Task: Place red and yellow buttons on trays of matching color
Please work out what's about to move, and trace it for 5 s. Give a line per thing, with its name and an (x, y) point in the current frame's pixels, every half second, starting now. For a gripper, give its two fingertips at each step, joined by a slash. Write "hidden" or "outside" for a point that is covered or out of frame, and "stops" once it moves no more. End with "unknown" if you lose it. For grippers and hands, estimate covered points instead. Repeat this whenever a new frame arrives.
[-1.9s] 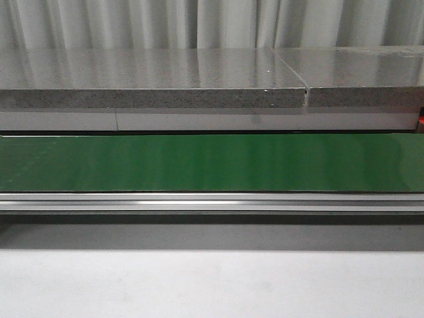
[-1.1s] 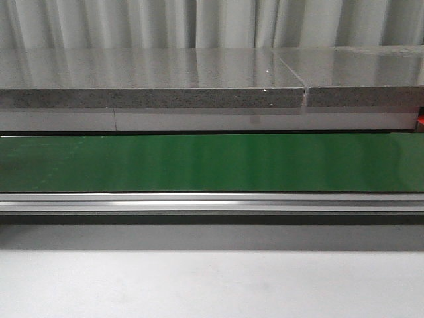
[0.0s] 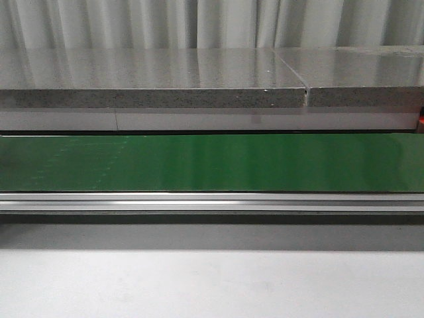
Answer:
red mushroom push button with yellow tab: hidden hidden hidden (7, 138) (26, 137) (49, 137) (72, 137) (95, 136) (118, 136) (142, 136) (165, 136)

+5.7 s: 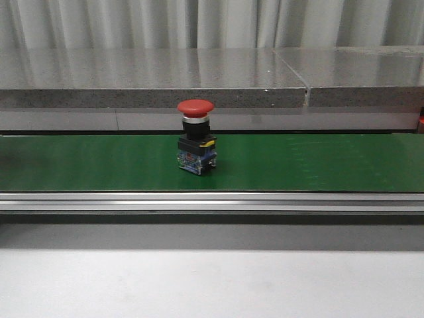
red mushroom push button with yellow tab: (197, 136) (220, 136) (244, 136) (270, 136) (293, 136) (320, 136) (347, 136) (375, 136) (395, 131) hidden hidden
yellow mushroom push button: hidden (0, 139) (11, 134) (31, 134) (53, 134) (77, 134) (103, 133) (128, 133) (151, 133) (174, 133) (198, 133)
robot's right gripper: outside outside outside outside outside outside outside (422, 106)/outside (394, 122)/(422, 122) outside outside

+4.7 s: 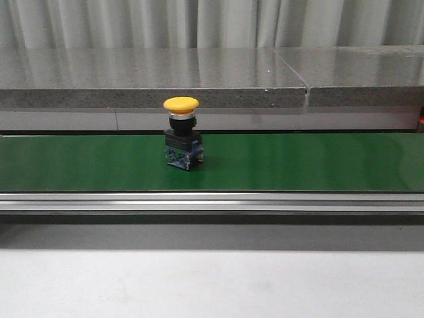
yellow mushroom push button: (184, 133) (207, 133) (231, 133) (258, 133) (283, 133) (309, 132) (335, 132) (358, 132) hidden hidden hidden
robot's right gripper: outside outside outside outside outside outside (378, 119)/(421, 115) (347, 118)/(373, 115) outside outside outside

